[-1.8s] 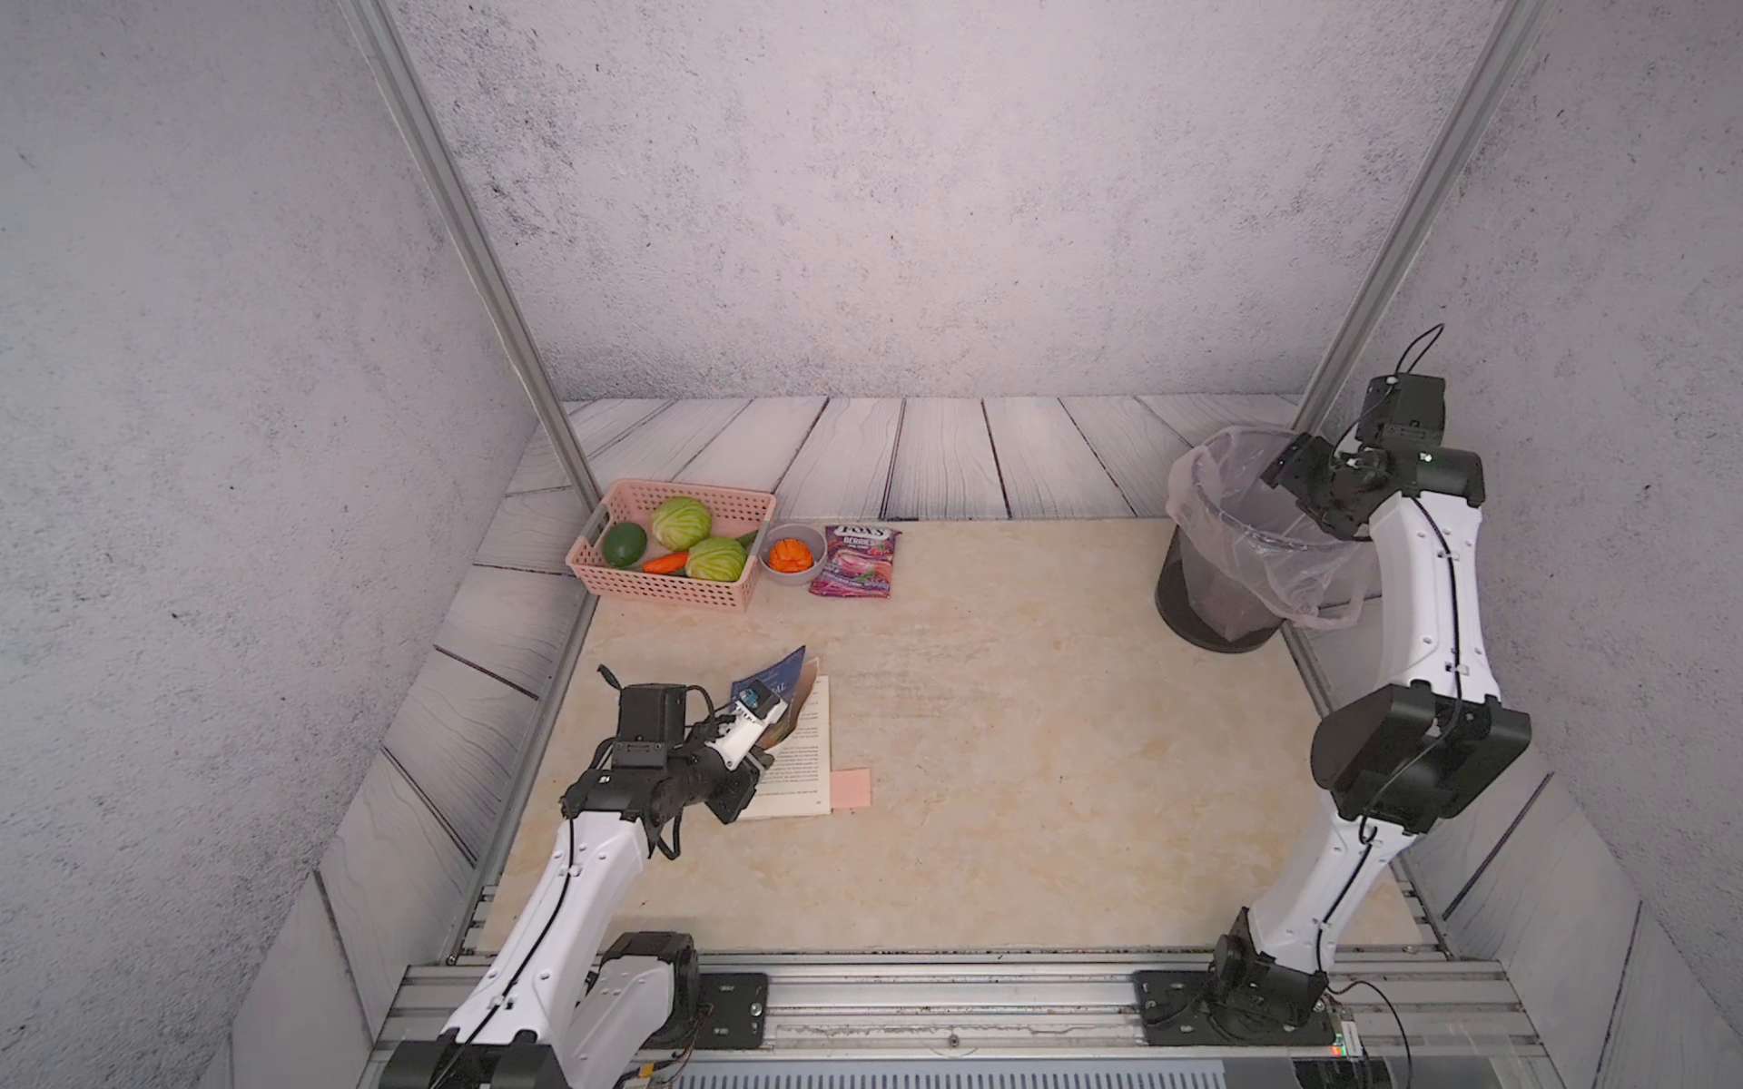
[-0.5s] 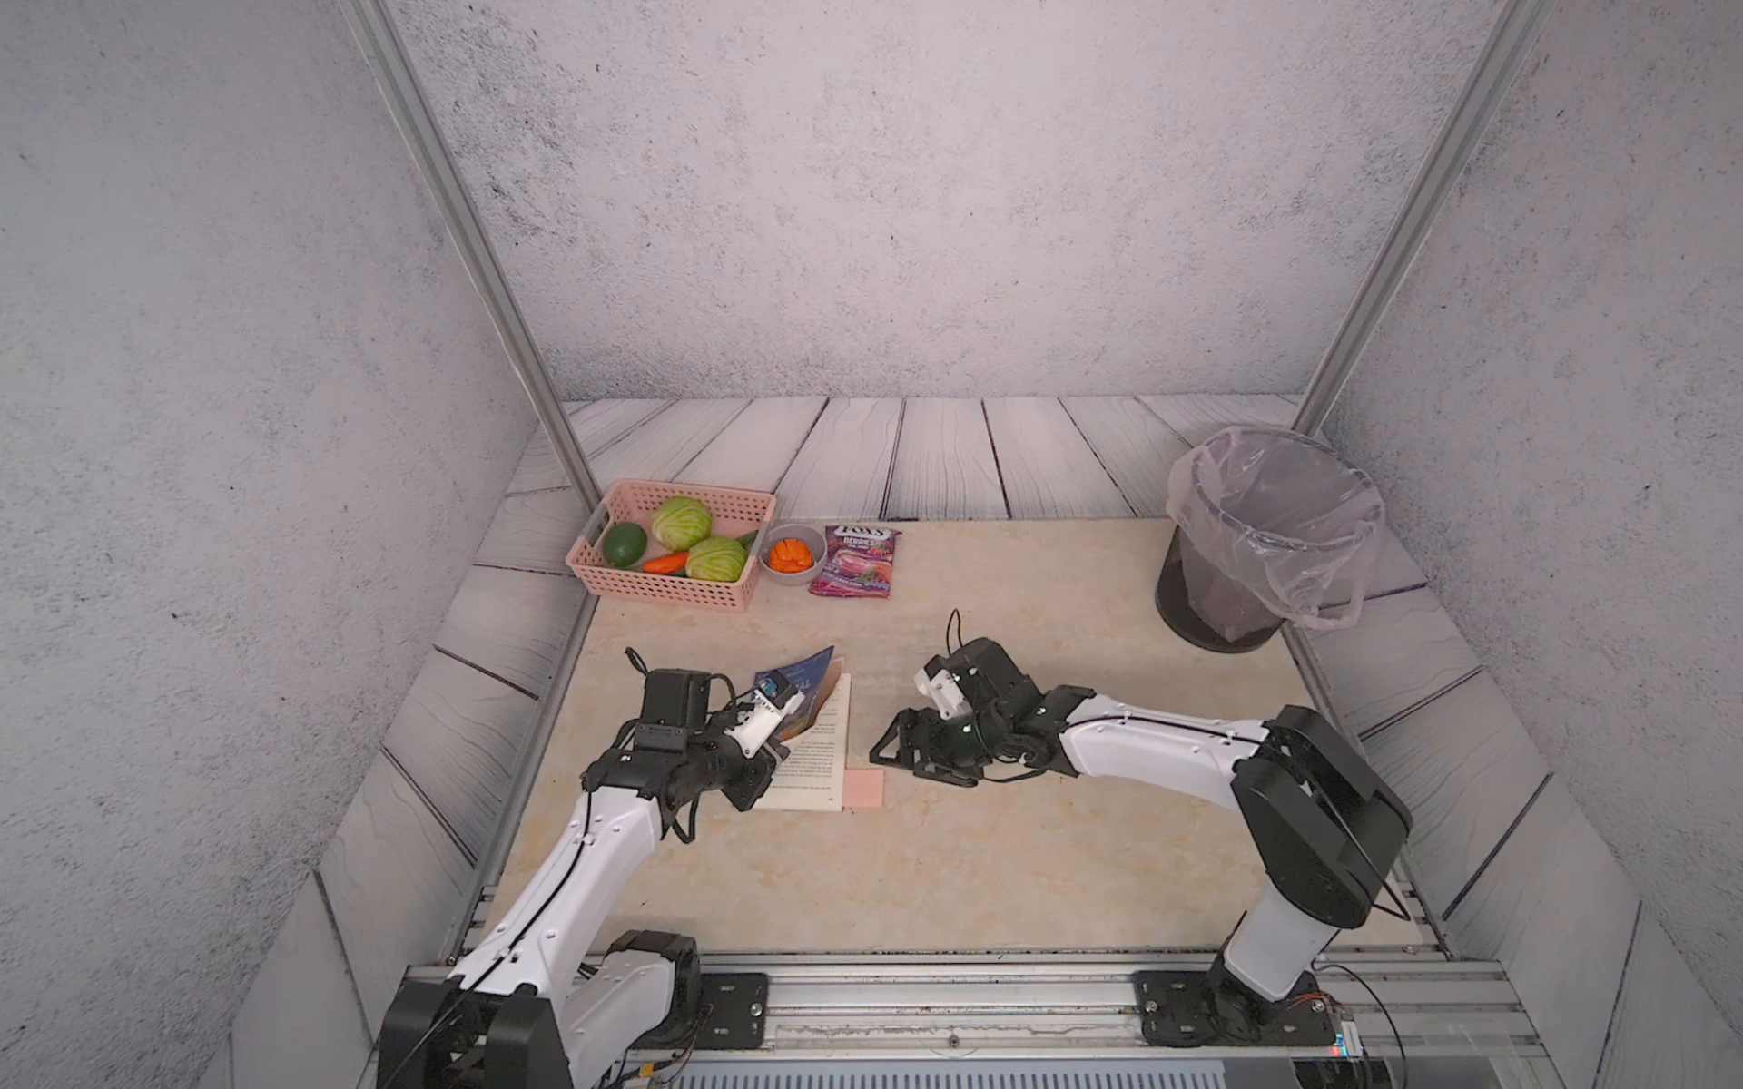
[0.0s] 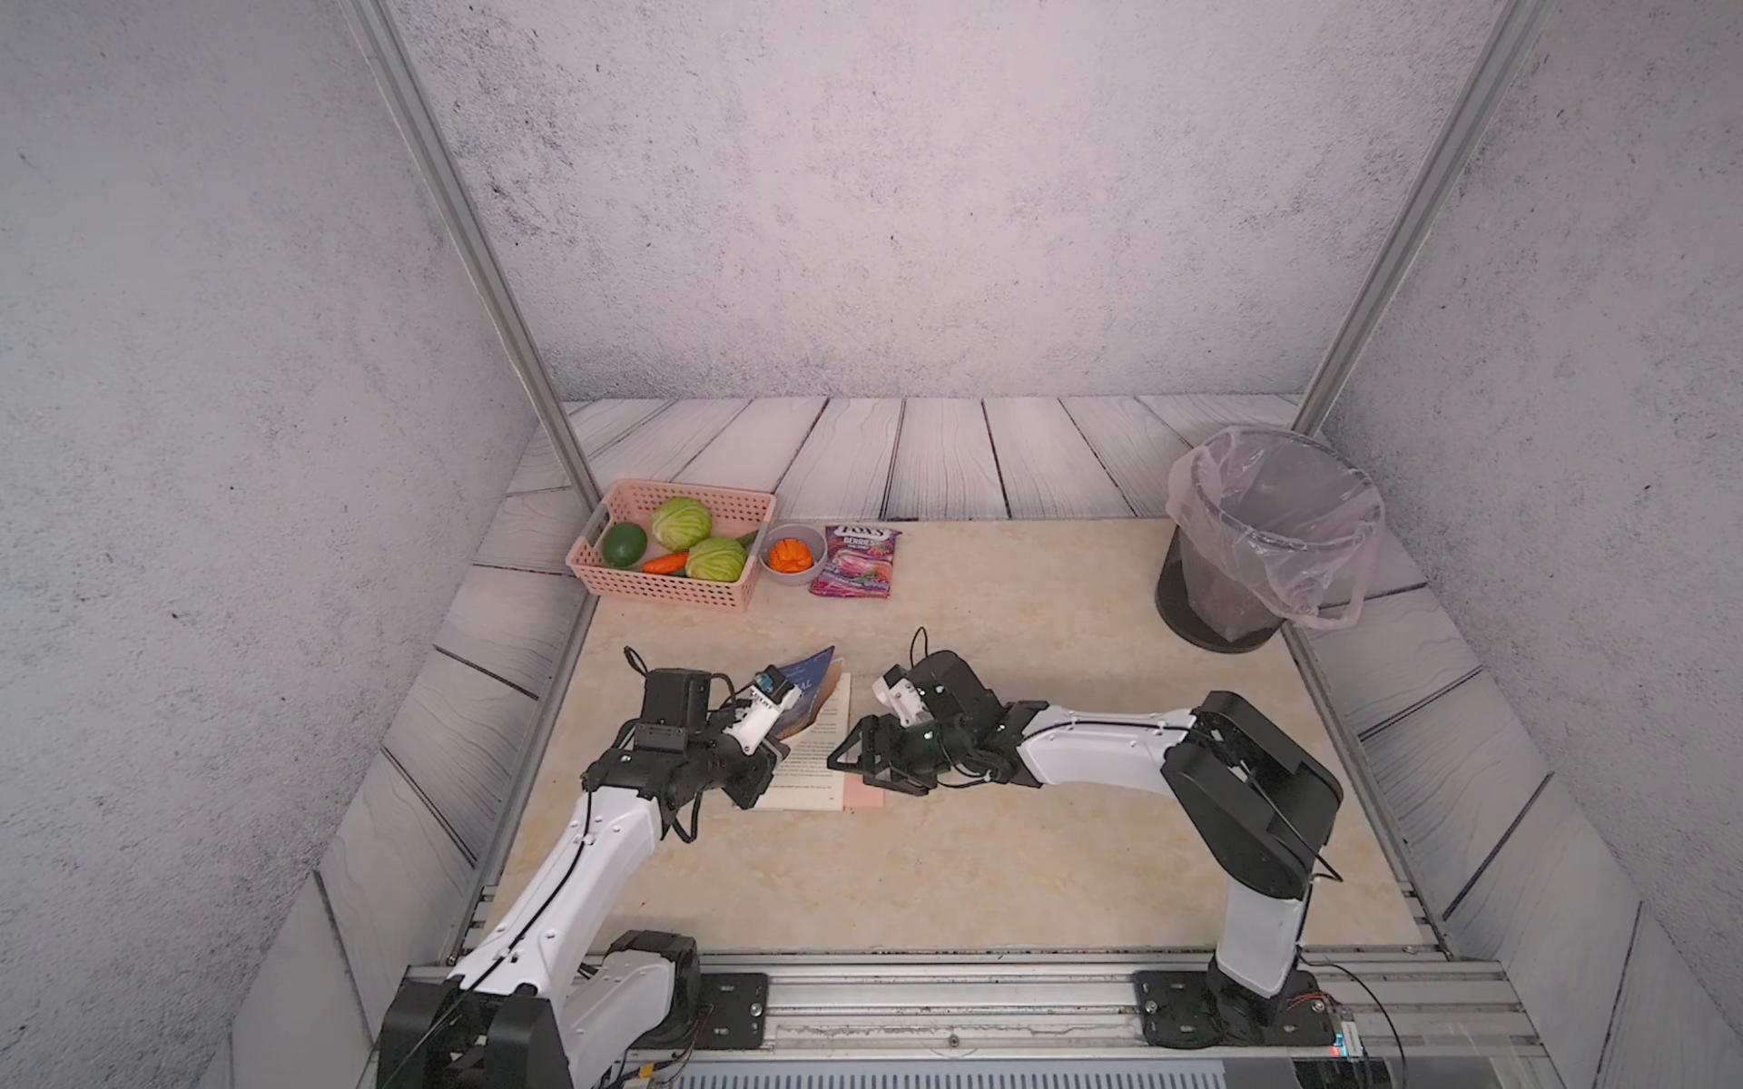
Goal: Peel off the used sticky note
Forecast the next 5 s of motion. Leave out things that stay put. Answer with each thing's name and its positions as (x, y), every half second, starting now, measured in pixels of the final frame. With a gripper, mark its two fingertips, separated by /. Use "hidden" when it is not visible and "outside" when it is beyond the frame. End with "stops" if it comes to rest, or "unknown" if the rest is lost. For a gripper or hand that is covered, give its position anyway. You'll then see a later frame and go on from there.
robot's left gripper: (783, 748)/(785, 751) (783, 747)/(785, 749) (782, 746)/(785, 748) (782, 747)/(785, 749) (782, 746)/(785, 749) (783, 748)/(785, 750) (783, 749)/(786, 751) (786, 754)/(789, 757) (788, 761)/(791, 764) (772, 752)/(807, 790) (760, 719)/(810, 755)
robot's right gripper: (829, 764)/(863, 779) (814, 769)/(847, 785) (807, 772)/(842, 788) (800, 766)/(834, 781) (790, 752)/(823, 770) (790, 752)/(823, 772) (793, 748)/(822, 773) (784, 732)/(811, 759) (788, 738)/(810, 759) (808, 757)/(810, 758) (836, 748)/(837, 749)

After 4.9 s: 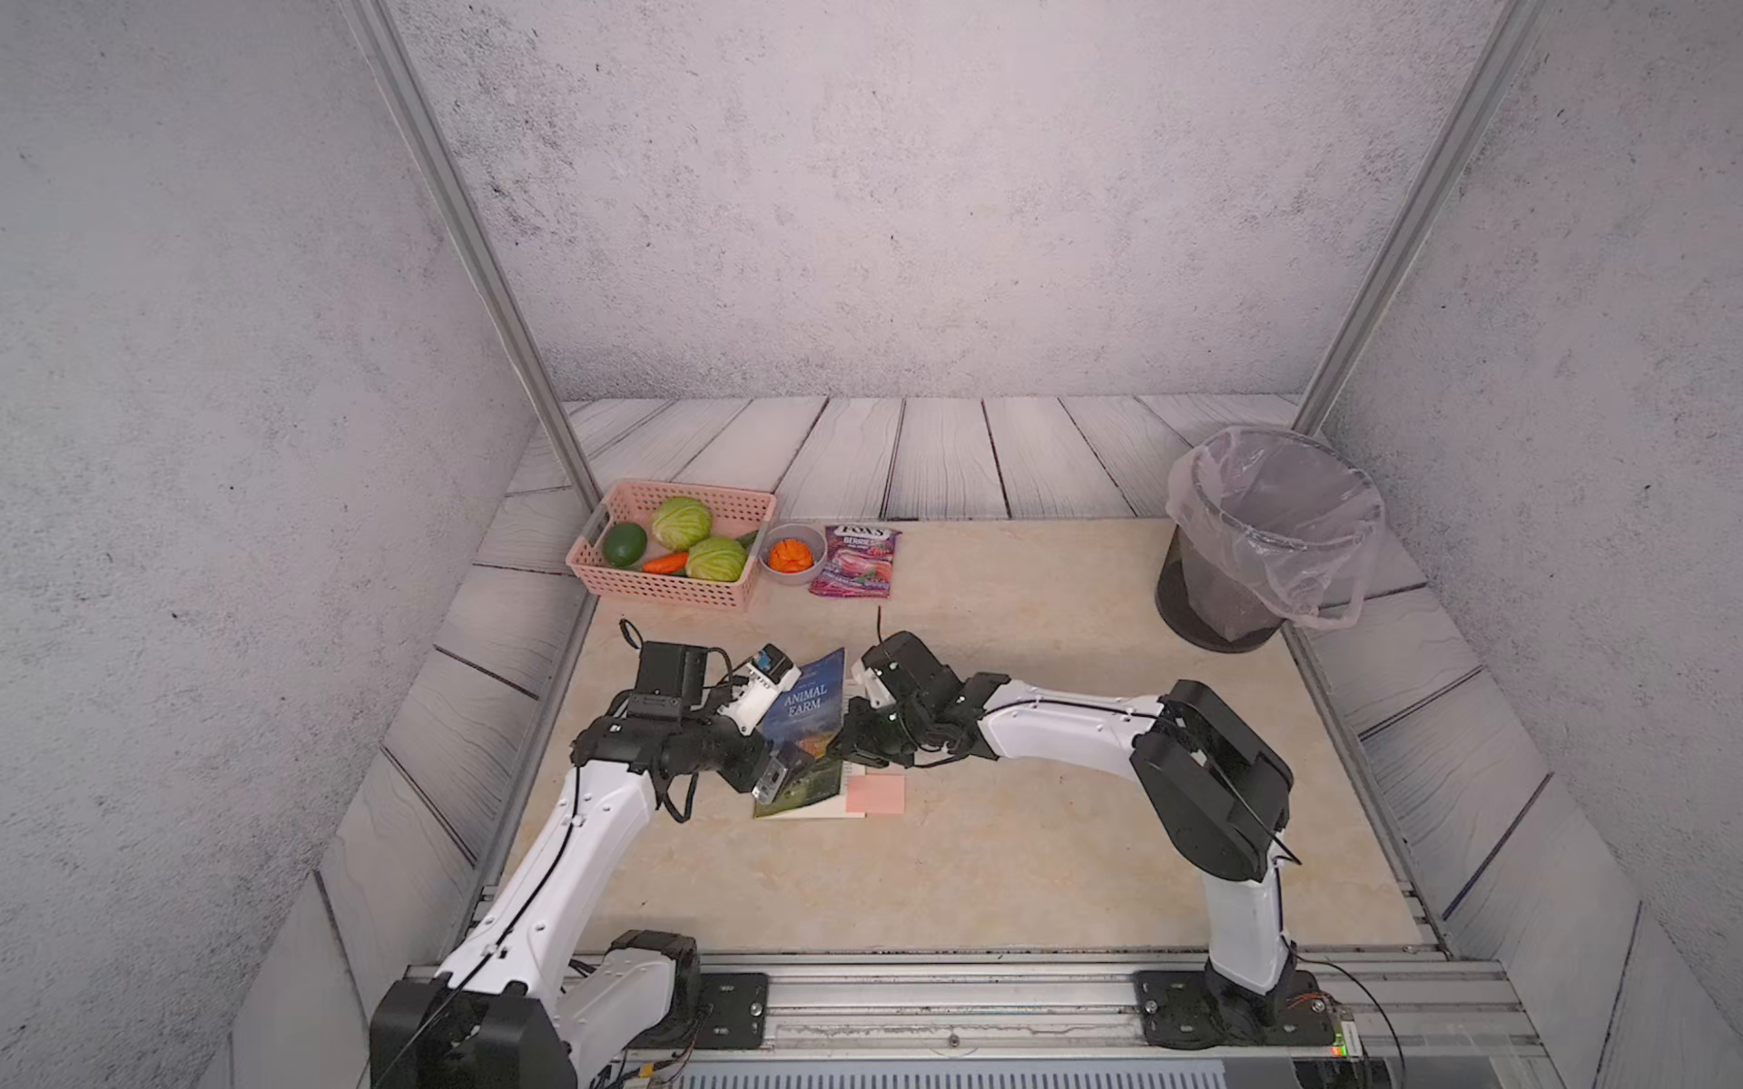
pink sticky note: (874, 792) (890, 780) (899, 774) (899, 775) (898, 772) (896, 767) (894, 761) (892, 767) stops
robot's left gripper: (760, 720)/(810, 761) (757, 693)/(814, 711) (763, 652)/(827, 658) (771, 654)/(836, 656) (778, 655)/(842, 657) (780, 653)/(844, 651) (778, 650)/(843, 645) (765, 606)/(829, 594) (788, 627)/(851, 616) (795, 646)/(857, 636) (798, 656)/(845, 650)

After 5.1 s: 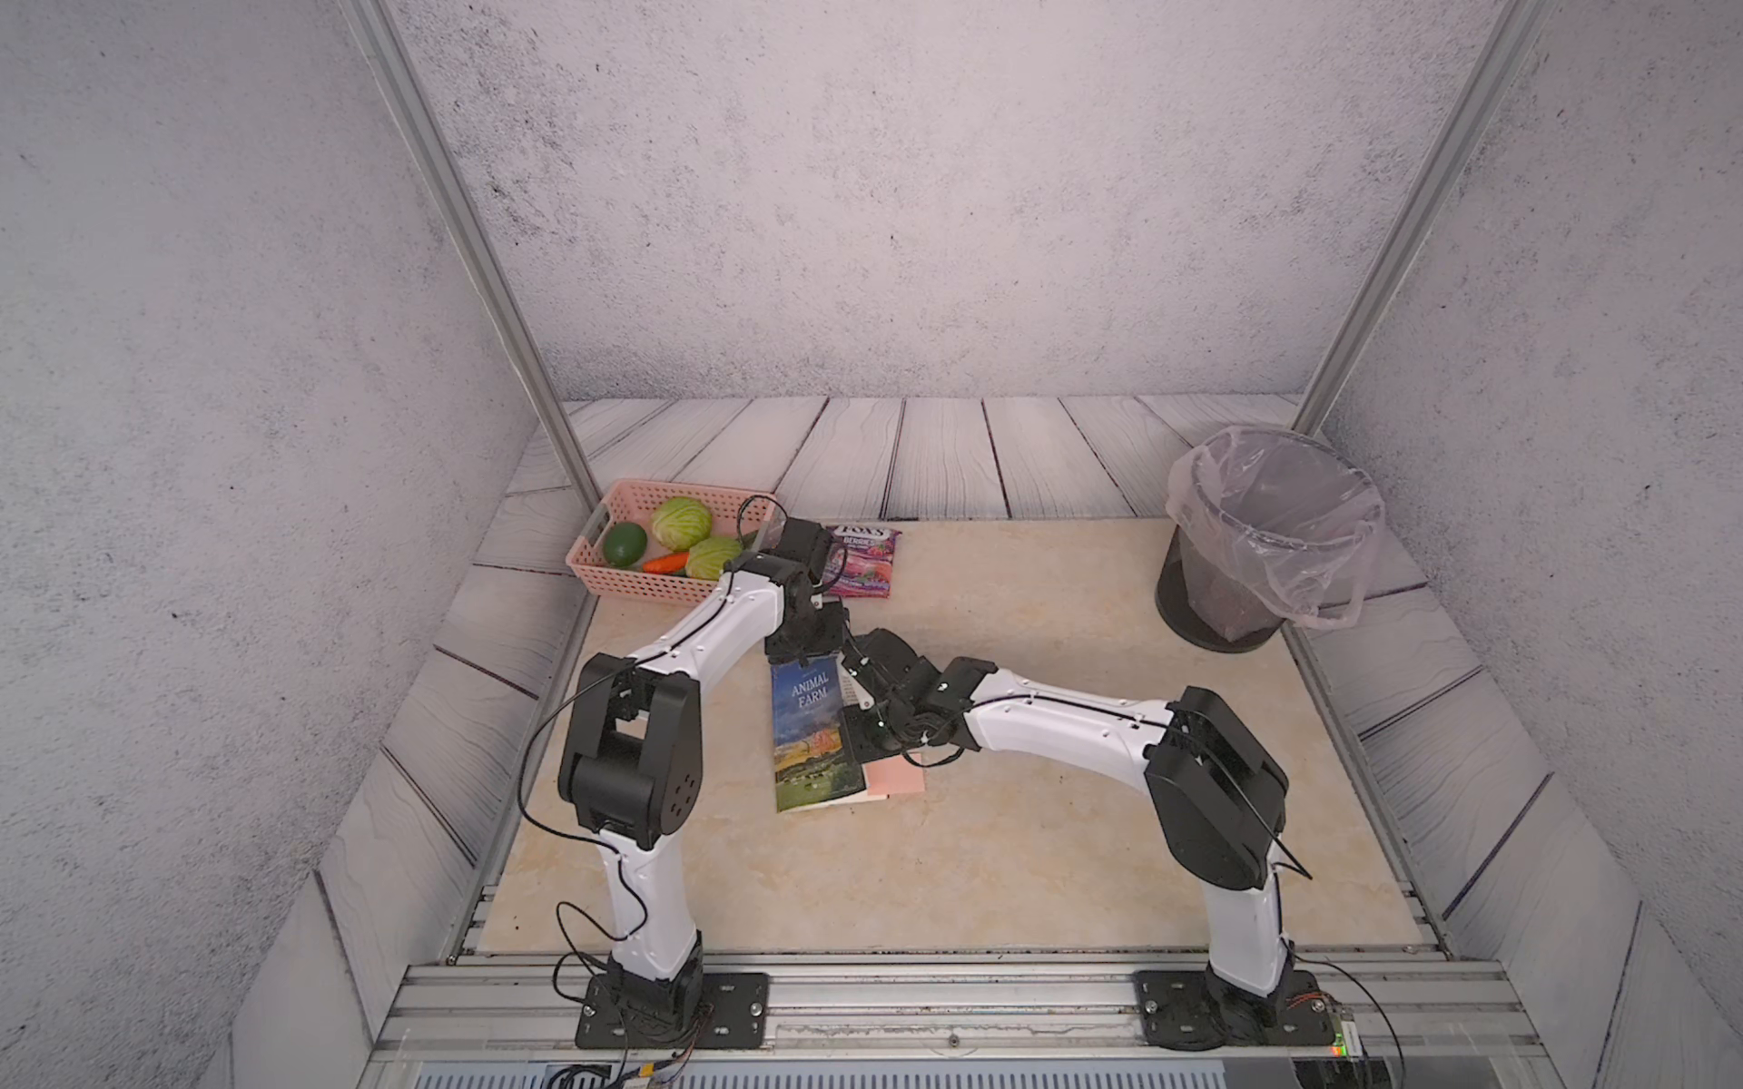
pink sticky note: (893, 776) (896, 776) (898, 778) (892, 785) (880, 796) (879, 799) (886, 796) (898, 790) (915, 780) (1046, 639) (1206, 499)
robot's left gripper: (800, 653)/(842, 648) (801, 651)/(845, 647) (818, 659)/(835, 657) (822, 657)/(826, 657) (808, 668)/(812, 667) (804, 674)/(807, 672) stops
robot's right gripper: (845, 742)/(848, 742) (847, 738)/(849, 738) (852, 735)/(854, 735) (831, 738)/(866, 728) (865, 770)/(901, 765) (877, 796)/(910, 795) (872, 793)/(902, 793) (898, 798)/(898, 798) (927, 786)/(927, 786) (1004, 686)/(1005, 686) (1242, 499)/(1243, 499)

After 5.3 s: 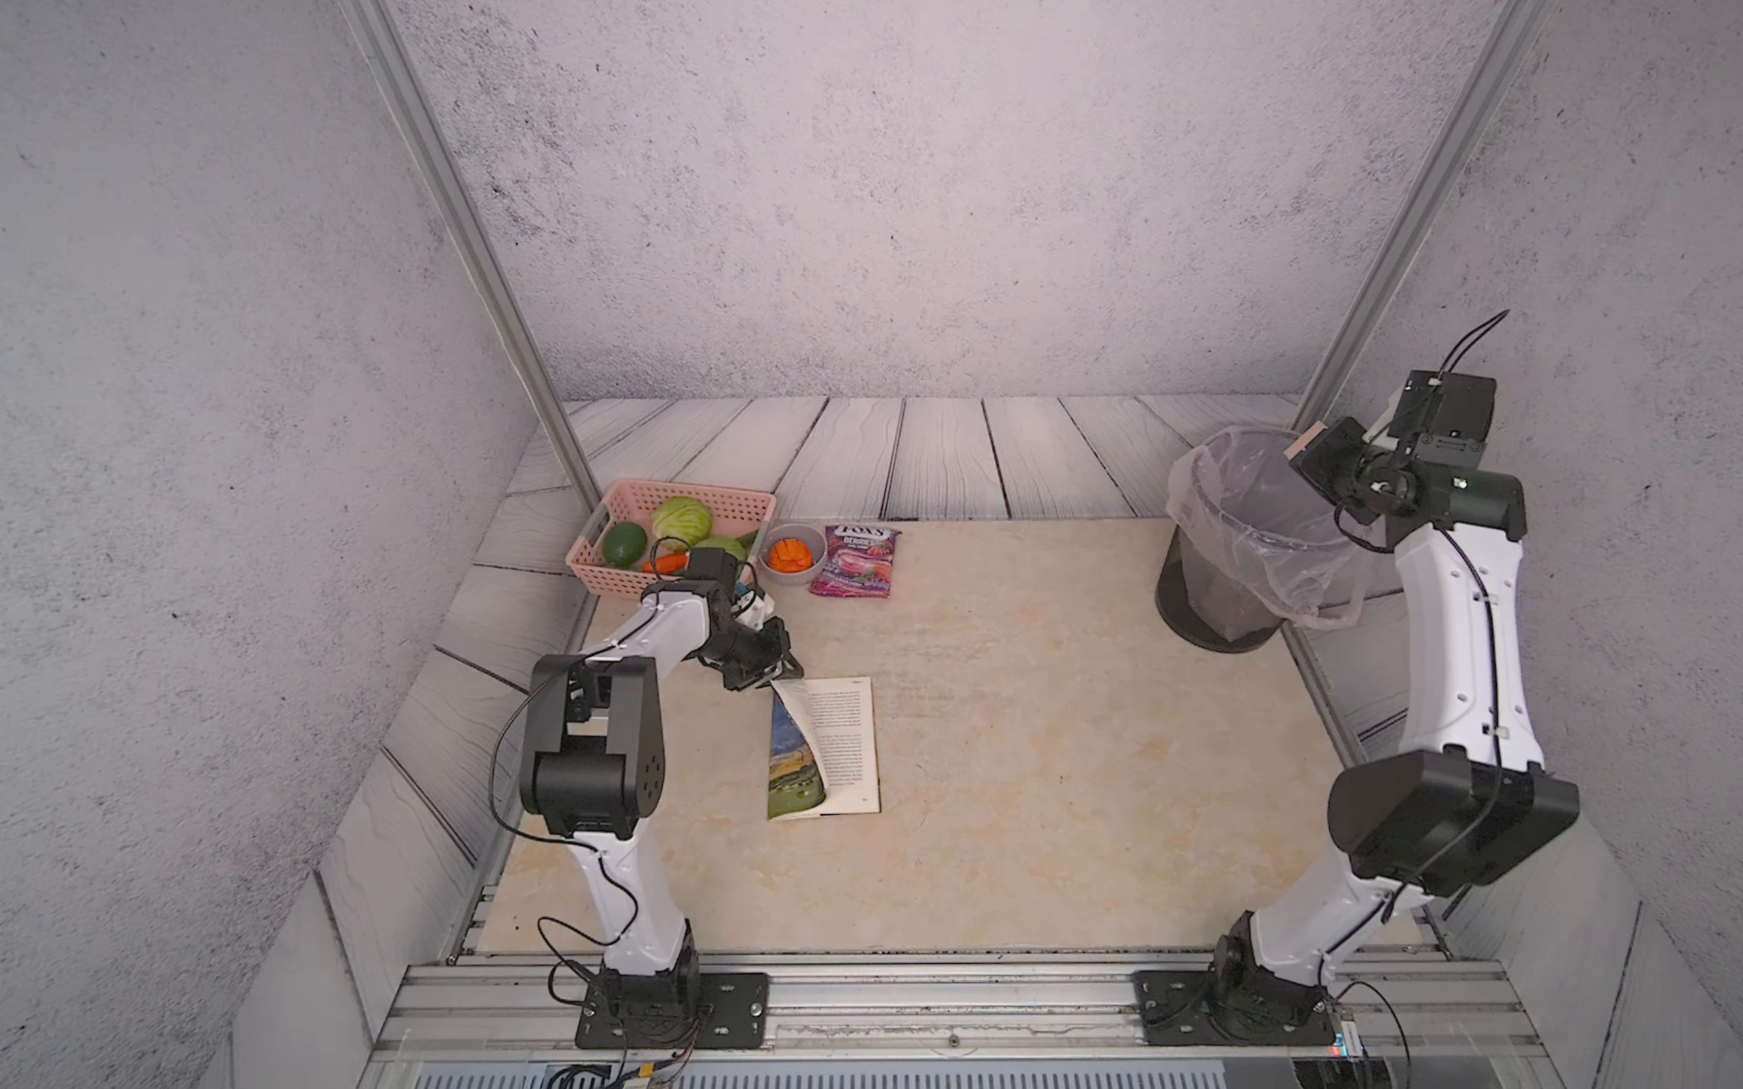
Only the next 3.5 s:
robot's left gripper: (797, 675)/(800, 673) (796, 675)/(800, 673) (792, 672)/(798, 670) (766, 631)/(818, 612) (690, 621)/(760, 629) (684, 690)/(751, 696) (670, 674)/(736, 671) (661, 666)/(728, 660)
robot's right gripper: (1308, 459)/(1308, 459) (1261, 461)/(1306, 497) (1271, 450)/(1323, 494) (1157, 551)/(1211, 584) (1131, 667)/(1195, 688) (1149, 673)/(1223, 686) (1153, 689)/(1227, 698) (1147, 671)/(1217, 680)

